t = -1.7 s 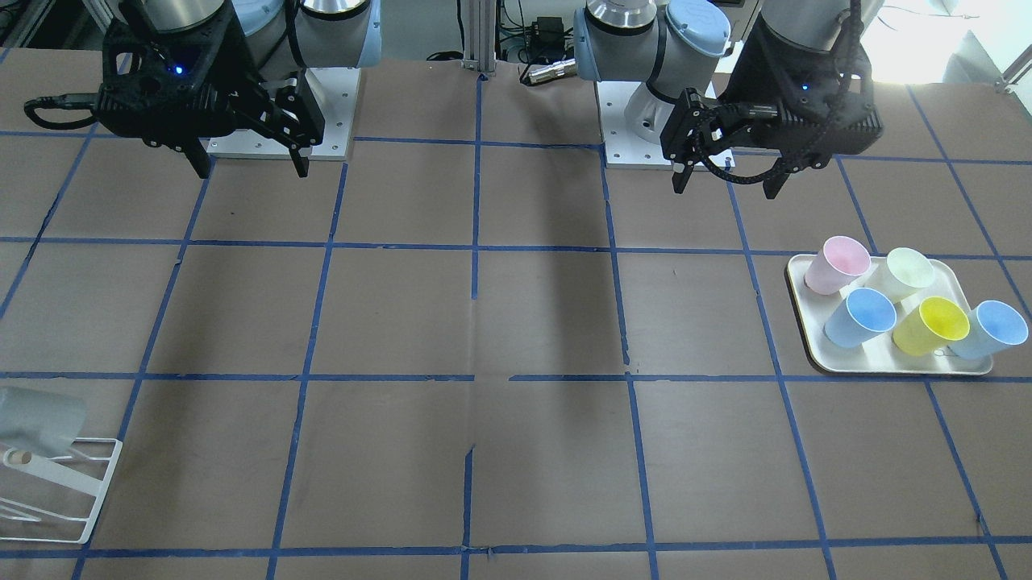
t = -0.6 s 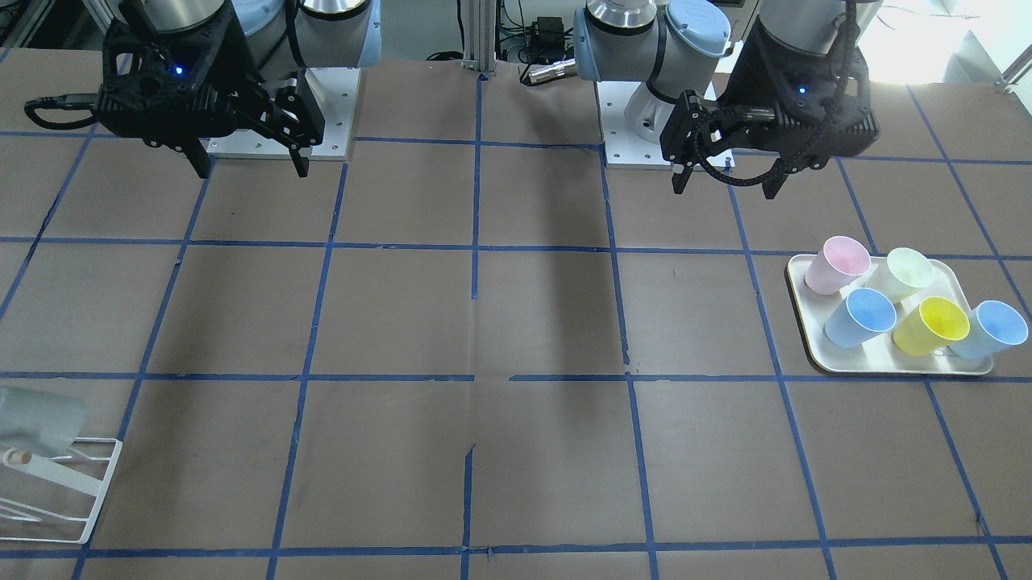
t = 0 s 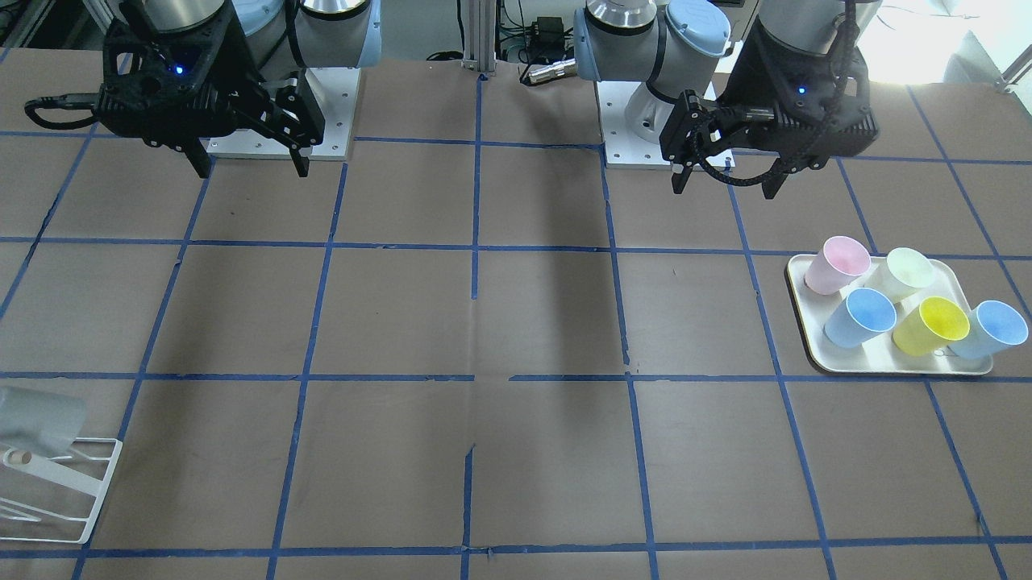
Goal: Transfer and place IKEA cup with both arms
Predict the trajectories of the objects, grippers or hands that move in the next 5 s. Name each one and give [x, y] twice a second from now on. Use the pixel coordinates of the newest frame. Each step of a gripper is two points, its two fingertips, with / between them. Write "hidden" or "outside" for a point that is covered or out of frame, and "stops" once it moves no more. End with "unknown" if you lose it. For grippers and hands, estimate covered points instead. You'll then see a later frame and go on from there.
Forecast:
robot's right gripper: [300, 173]/[212, 173] [300, 173]/[211, 173] [300, 172]/[212, 173] [299, 173]/[210, 173] [298, 172]/[209, 173] [297, 172]/[208, 172] [297, 172]/[207, 172] [298, 172]/[209, 172] [298, 172]/[209, 172] [285, 175]/[195, 175] [176, 188]/[81, 185]

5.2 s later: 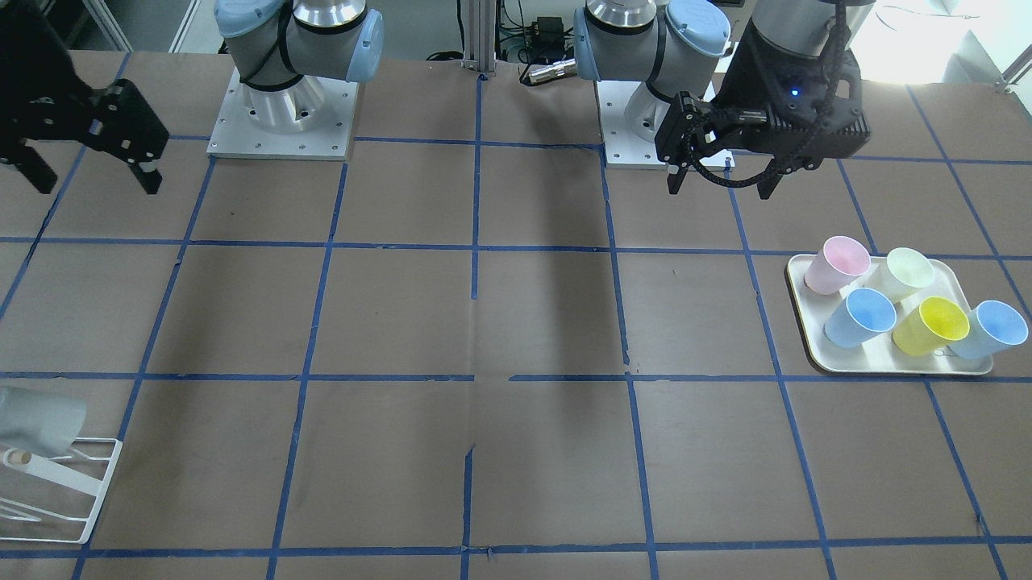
robot's right gripper: [128, 189]/[29, 192] [33, 192]/outside [4, 244]/outside [21, 307]/outside [46, 339]/outside [56, 356]/outside [52, 364]/outside [46, 371]/outside [49, 379]/outside stops

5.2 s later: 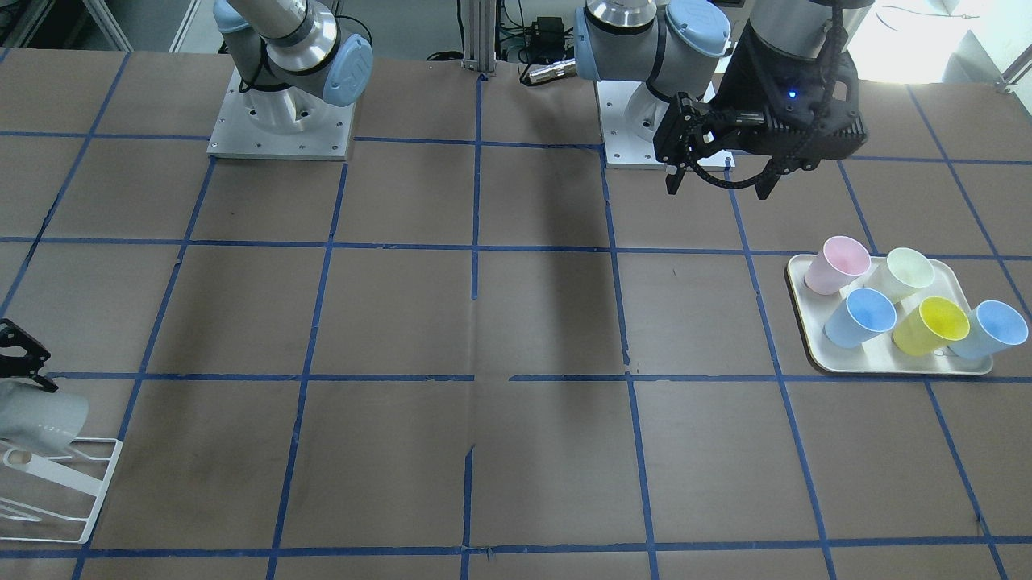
pale grey plastic cup: [39, 417] [32, 416] [25, 414] [49, 371] [87, 308] [125, 246] [215, 231] [313, 226] [365, 207] [415, 190] [431, 187]
robot's left gripper: [756, 195]/[674, 191] [756, 195]/[674, 191] [756, 195]/[674, 191] [756, 195]/[674, 191] [753, 196]/[671, 191] [713, 204]/[640, 190] [635, 211]/[584, 180] [549, 223]/[525, 173] [509, 241]/[498, 192] [489, 248]/[478, 203] [471, 245]/[457, 203]
robot's right gripper: [52, 385]/outside [48, 390]/outside [30, 383]/outside outside [14, 275]/outside [115, 212]/[79, 260] [240, 193]/[223, 246] [305, 190]/[304, 244] [369, 164]/[373, 220] [404, 155]/[406, 210] [422, 151]/[423, 205]

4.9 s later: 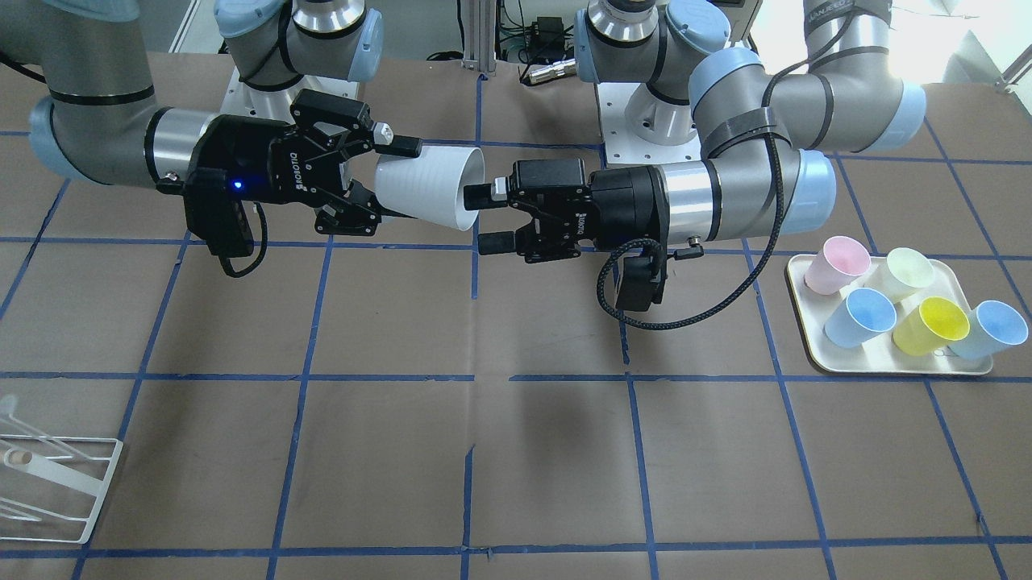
pale grey plastic cup: [431, 187] [431, 186] [432, 186] [432, 185] [432, 184] [432, 180] [432, 172] [435, 167] [474, 198] [513, 229] [597, 254]
robot's left gripper: [474, 244]/[461, 201] [458, 238]/[443, 199] [453, 226]/[438, 192] [451, 221]/[438, 196] [448, 204]/[438, 184] [443, 193]/[441, 188] [443, 191]/[441, 188] [444, 188]/[443, 186] [466, 196]/[465, 194] [514, 233]/[512, 231] [604, 283]/[602, 282]
robot's right gripper: [420, 152]/[421, 206] [424, 150]/[426, 204] [425, 150]/[426, 204] [425, 151]/[426, 204] [425, 151]/[426, 204] [425, 151]/[426, 204] [417, 139]/[420, 212] [417, 138]/[420, 211] [397, 141]/[403, 212] [383, 137]/[388, 207] [384, 136]/[389, 204]

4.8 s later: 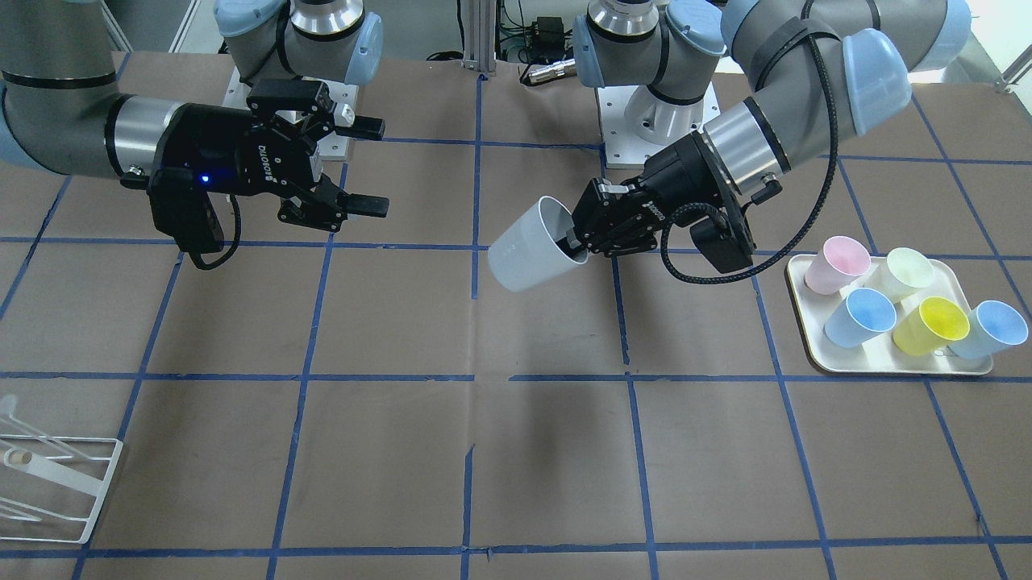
pale grey plastic cup: [534, 245] [667, 264] [794, 267] [903, 224] [970, 211] [976, 230] [970, 253] [968, 263] [968, 272] [967, 277] [967, 283]
robot's left gripper: [553, 261]/[551, 260] [675, 294]/[672, 294] [818, 276]/[815, 276] [937, 231]/[934, 230] [995, 212]/[993, 212] [1012, 241]/[1009, 241] [993, 261]/[991, 260] [982, 272]/[978, 271] [993, 278]/[968, 269] [1004, 277]/[964, 262] [1004, 277]/[964, 262]
robot's right gripper: [384, 134]/[388, 204] [385, 139]/[390, 204] [384, 147]/[385, 207] [381, 140]/[376, 196] [381, 153]/[355, 199] [384, 177]/[334, 207] [332, 195]/[265, 208] [306, 204]/[228, 202] [292, 210]/[209, 206] [289, 215]/[204, 211] [286, 214]/[201, 211]

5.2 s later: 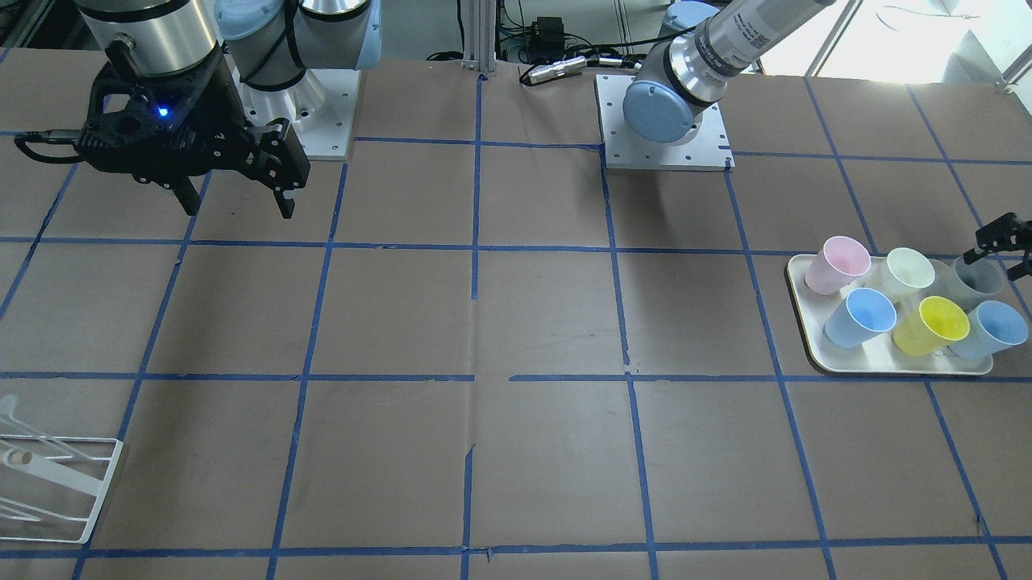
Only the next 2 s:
robot's left gripper: [1007, 276]/[967, 261] [1023, 267]/[979, 250] outside/[1018, 237] [1024, 232]/[959, 216] [858, 197]/[783, 197]

